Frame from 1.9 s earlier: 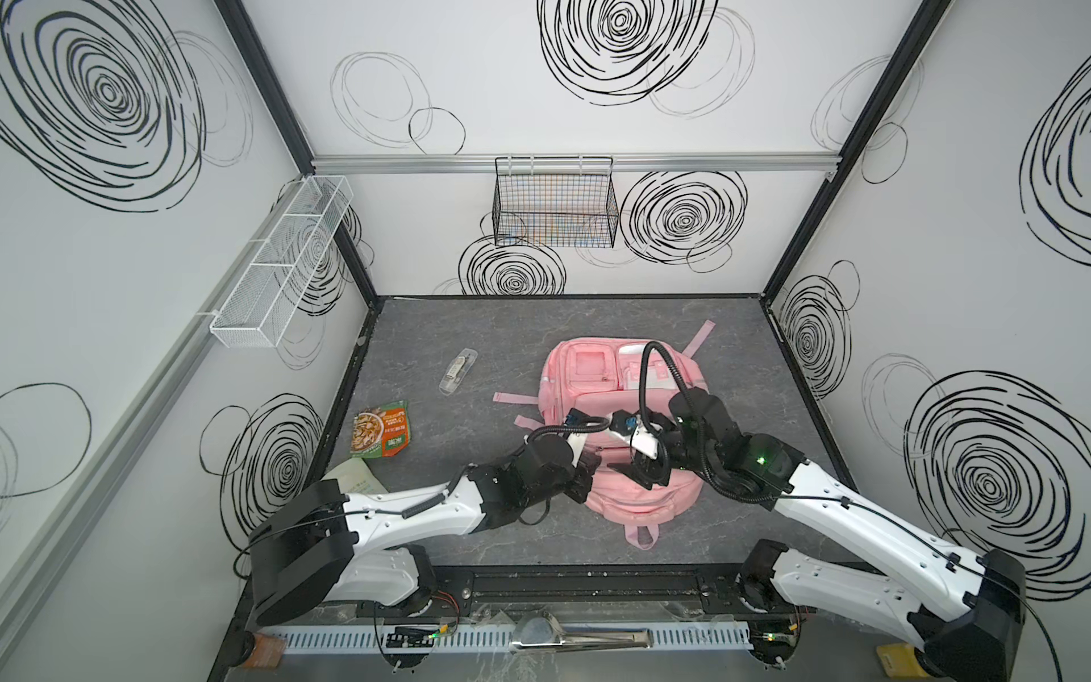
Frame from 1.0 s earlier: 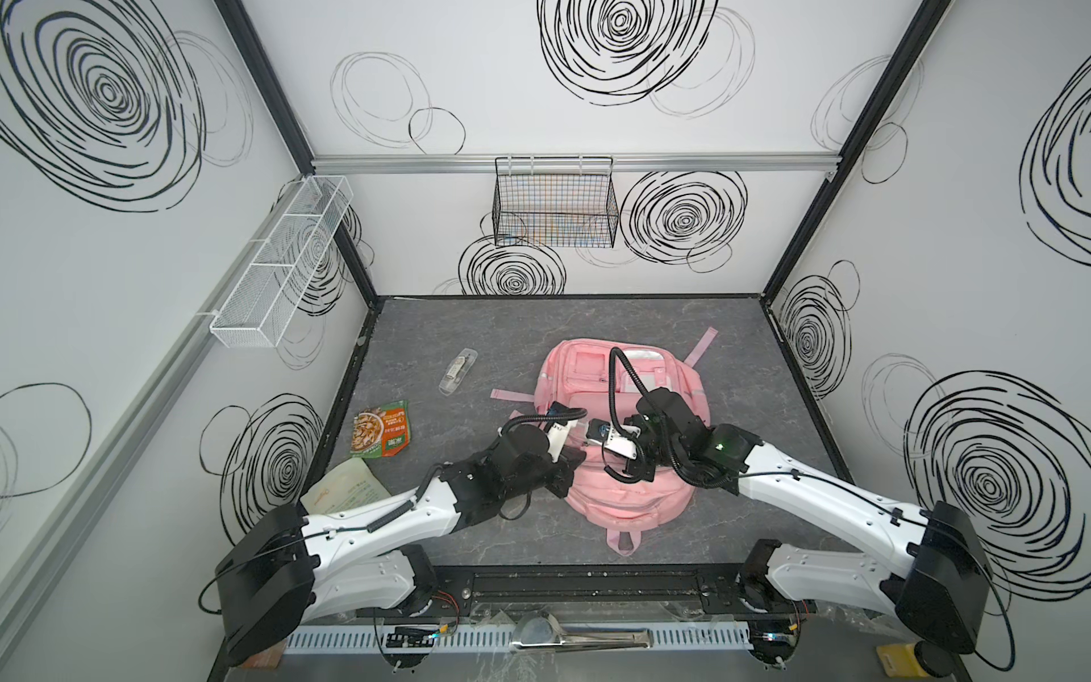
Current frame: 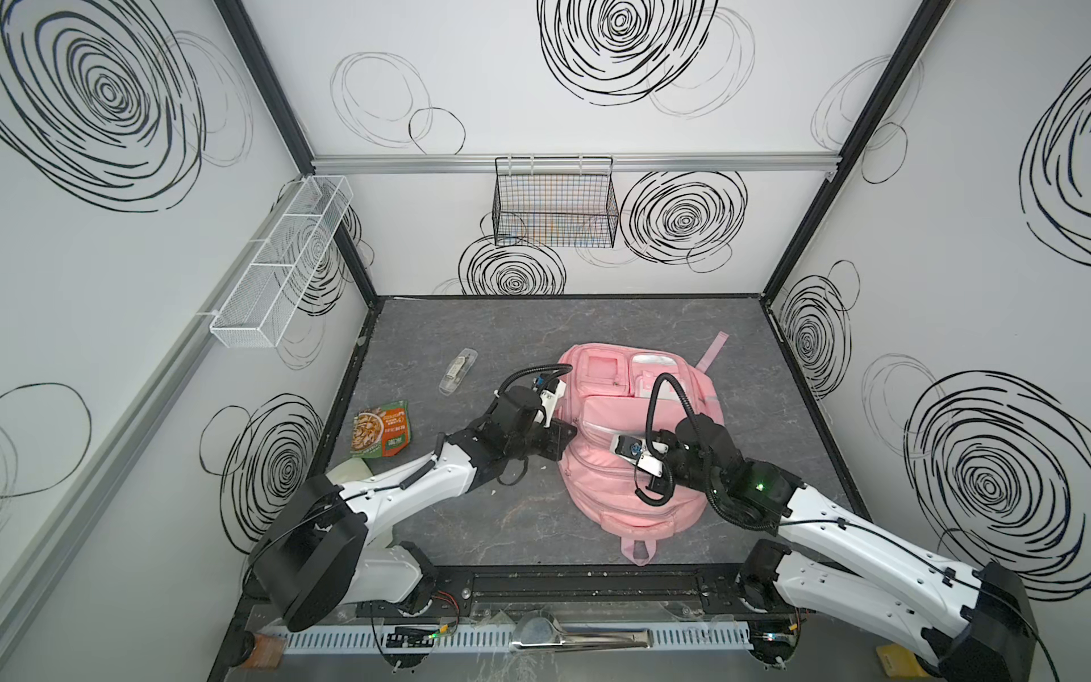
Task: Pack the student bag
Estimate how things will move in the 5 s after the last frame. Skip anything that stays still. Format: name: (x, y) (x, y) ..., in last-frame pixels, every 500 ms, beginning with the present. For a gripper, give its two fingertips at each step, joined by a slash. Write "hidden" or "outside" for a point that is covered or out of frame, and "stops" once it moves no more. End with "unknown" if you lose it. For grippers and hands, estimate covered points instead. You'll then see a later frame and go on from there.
clear plastic case: (457, 370) (457, 370) (457, 370) (457, 370) (461, 366) (482, 345) (534, 330) (577, 334) (593, 343) (628, 342) (670, 338)
robot's left gripper: (570, 428)/(575, 429) (473, 373)/(505, 372) (440, 383)/(472, 383) (443, 369)/(473, 372) (453, 373)/(471, 375) (466, 366)/(482, 368) (523, 333)/(542, 340) (564, 340)/(582, 352) (578, 352)/(595, 366) (581, 355)/(599, 371) (579, 353)/(606, 380)
robot's right gripper: (620, 454)/(621, 451) (609, 442)/(623, 409) (590, 465)/(598, 430) (592, 470)/(599, 434) (590, 473)/(598, 437) (591, 432)/(609, 400) (588, 377)/(610, 365) (585, 354)/(605, 350) (596, 342)/(609, 341) (593, 343)/(598, 343) (653, 329)/(658, 330)

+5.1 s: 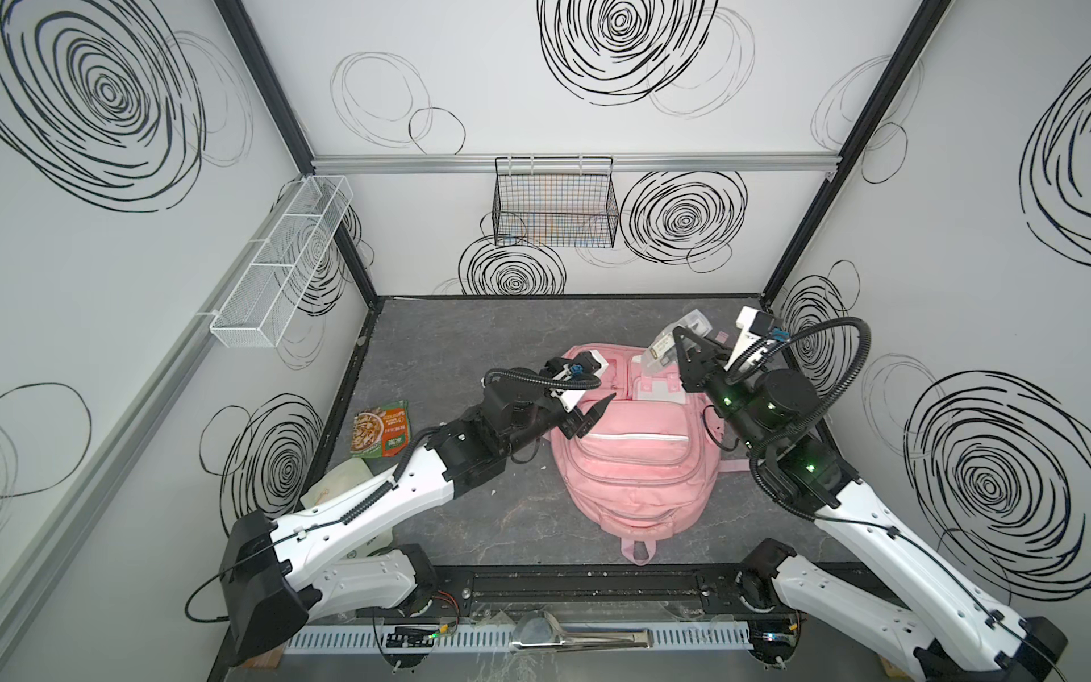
pink backpack: (634, 440) (634, 440) (634, 440) (634, 440) (634, 440) (634, 440) (634, 440) (630, 436) (598, 419) (579, 410) (581, 411)
clear plastic case: (678, 338) (749, 350) (747, 353) (747, 353) (745, 356) (741, 358) (738, 358) (730, 358) (710, 365) (674, 384) (627, 408)
robot's left gripper: (587, 362)/(613, 393) (625, 435)/(634, 472) (621, 437)/(627, 462) (620, 431)/(626, 451) (620, 434)/(626, 450) (620, 437)/(622, 441) (620, 433)/(621, 435) (608, 409)/(610, 411) (576, 381)/(578, 382) (577, 382)/(579, 382) (596, 392)/(598, 393)
robot's right gripper: (675, 328)/(680, 329) (750, 339)/(756, 340) (745, 343)/(752, 344) (746, 343)/(752, 344) (745, 348)/(752, 350) (733, 348)/(739, 349) (733, 348)/(740, 349) (726, 346)/(733, 347) (719, 347)/(725, 348) (652, 394)/(655, 397) (622, 394)/(624, 398)

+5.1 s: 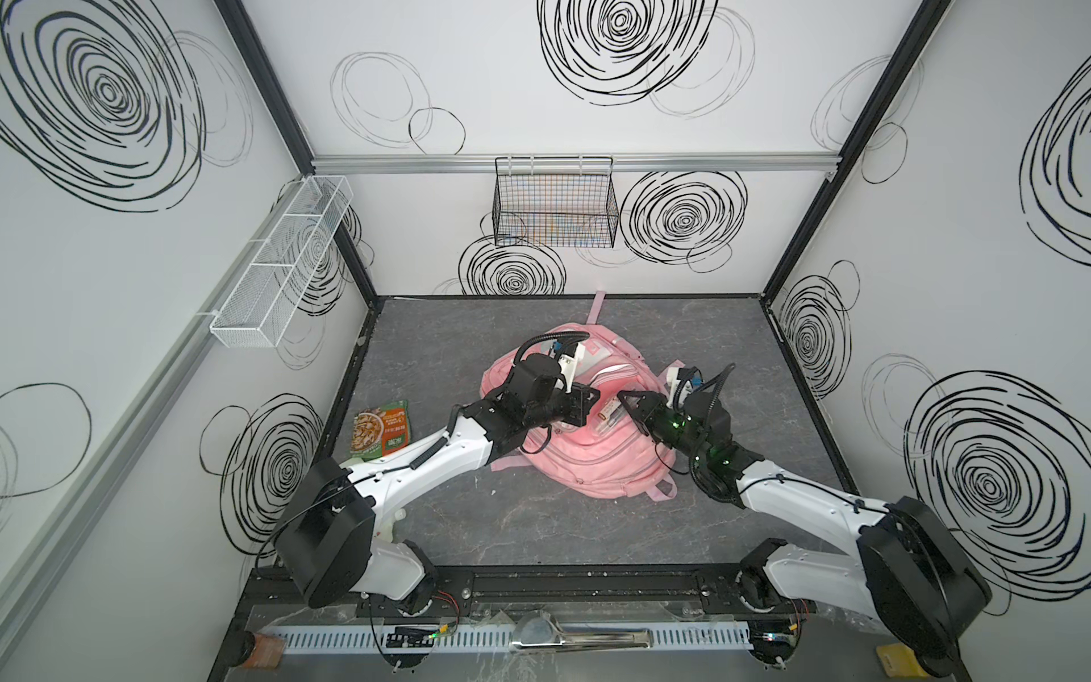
pink backpack: (581, 411) (598, 402) stops
robot's left gripper: (599, 394)/(600, 394) (597, 371)/(612, 376) (512, 371)/(531, 374) (490, 377)/(511, 379) (486, 375)/(508, 378) (485, 375)/(507, 379) (484, 376)/(506, 380) (483, 375)/(505, 379) (513, 379)/(539, 395) (573, 403)/(581, 429) (601, 409)/(602, 431)
robot's right gripper: (619, 393)/(622, 397) (644, 372)/(660, 389) (642, 409)/(655, 414) (576, 438)/(593, 440) (555, 444)/(573, 445) (562, 437)/(579, 440) (566, 436)/(583, 443) (581, 433)/(584, 435) (592, 437)/(593, 438) (602, 437)/(603, 437) (600, 443)/(600, 443)

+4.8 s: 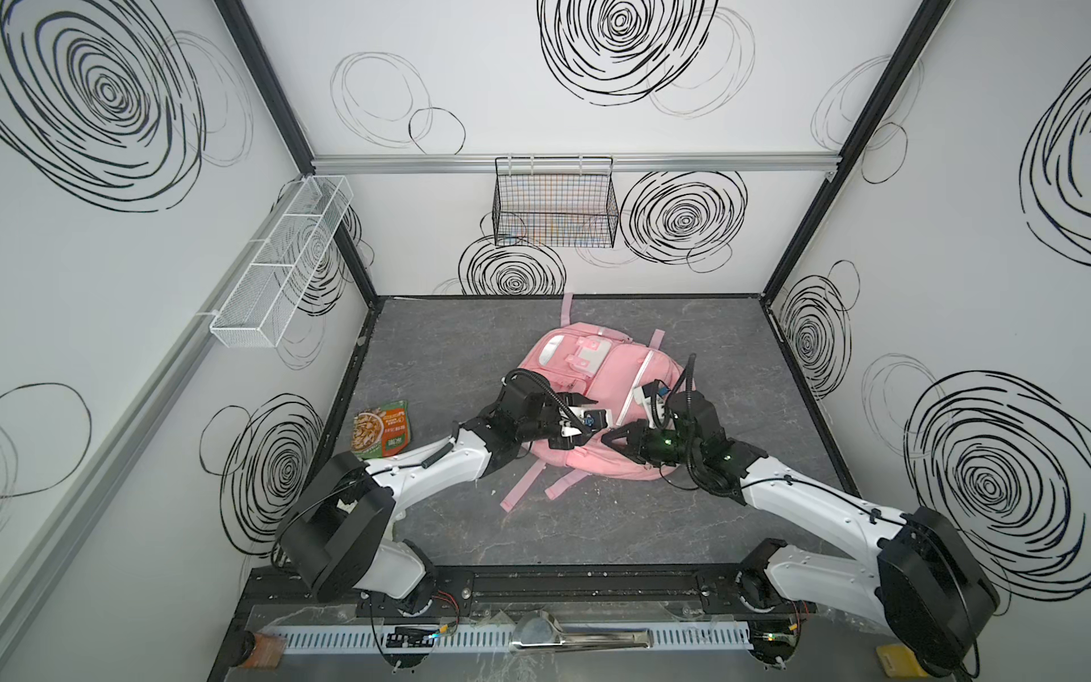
robot's left gripper: (597, 403)/(600, 428) (604, 420)/(603, 429) (606, 422)/(606, 425) (600, 427)/(600, 429) (603, 426)/(603, 429) (605, 426)/(605, 428) (607, 424)/(607, 426) (607, 423)/(607, 426) (612, 421)/(612, 424) (613, 424)/(613, 427) (581, 415)/(581, 418)
robot's right gripper: (601, 440)/(602, 440) (602, 443)/(602, 444) (617, 441)/(617, 441) (629, 429)/(634, 432) (612, 452)/(624, 450) (603, 440)/(620, 438) (604, 432)/(621, 433) (613, 430)/(616, 430) (622, 430)/(623, 430) (636, 433)/(637, 433) (657, 421)/(657, 421)

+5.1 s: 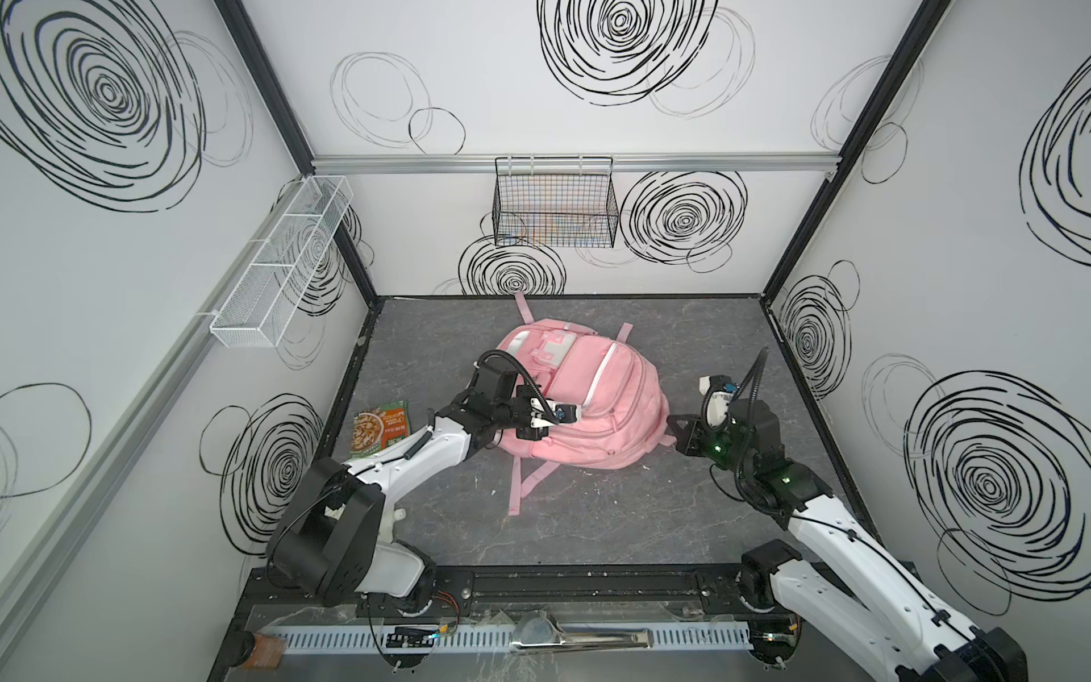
pink backpack: (578, 396) (561, 414) (559, 414) (558, 413) (555, 414) stops
robot's left gripper: (568, 409)/(568, 412) (573, 418)/(573, 421) (573, 423)/(573, 426) (571, 422)/(571, 425) (580, 414)/(581, 437) (599, 412)/(601, 433) (599, 417)/(601, 432) (594, 412)/(599, 433) (590, 414)/(596, 441) (594, 429)/(595, 432) (590, 440)/(591, 444)
robot's right gripper: (666, 418)/(666, 418) (644, 426)/(644, 426) (623, 432)/(641, 425) (616, 419)/(629, 411) (616, 423)/(617, 422) (611, 433)/(611, 433) (616, 429)/(617, 429) (616, 429)/(617, 429) (616, 428)/(616, 428) (620, 424)/(621, 423) (641, 402)/(641, 402)

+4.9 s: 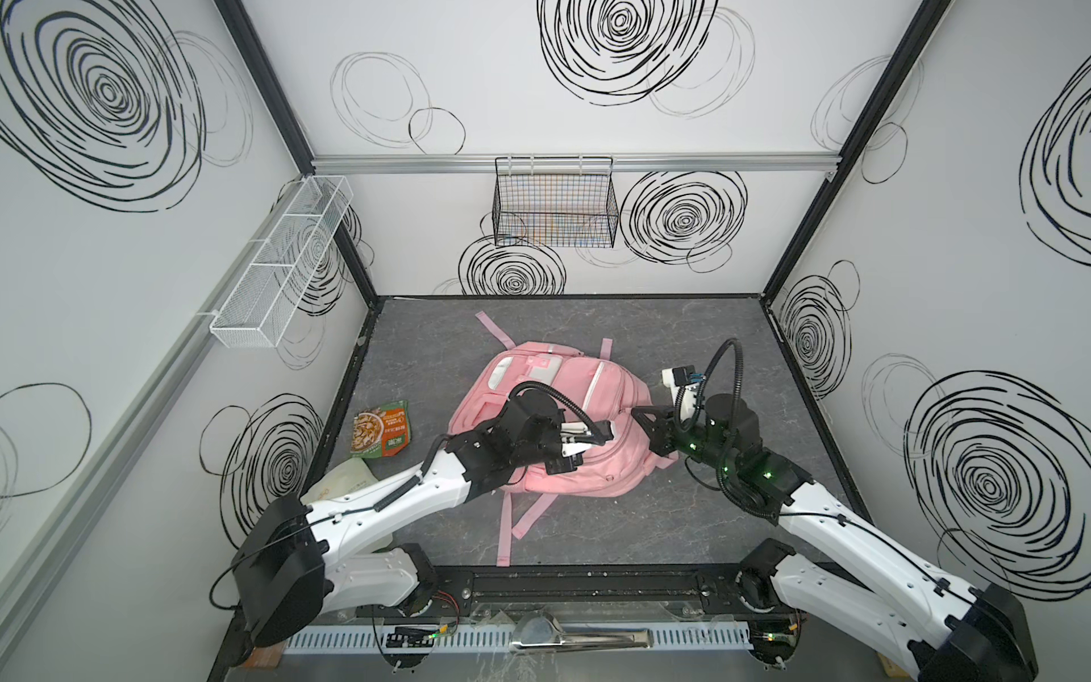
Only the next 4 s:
robot's left gripper: (594, 432)/(595, 436) (569, 449)/(569, 453) (557, 463)/(557, 467) (579, 415)/(590, 449) (612, 428)/(628, 449) (606, 439)/(607, 440) (573, 397)/(596, 427) (433, 391)/(473, 390) (419, 392)/(460, 389)
robot's right gripper: (635, 408)/(635, 408) (650, 395)/(650, 394) (630, 397)/(630, 397) (644, 382)/(644, 382) (646, 395)/(646, 395) (647, 396)/(647, 396) (645, 376)/(663, 377) (728, 379)/(768, 395) (718, 388)/(760, 397)

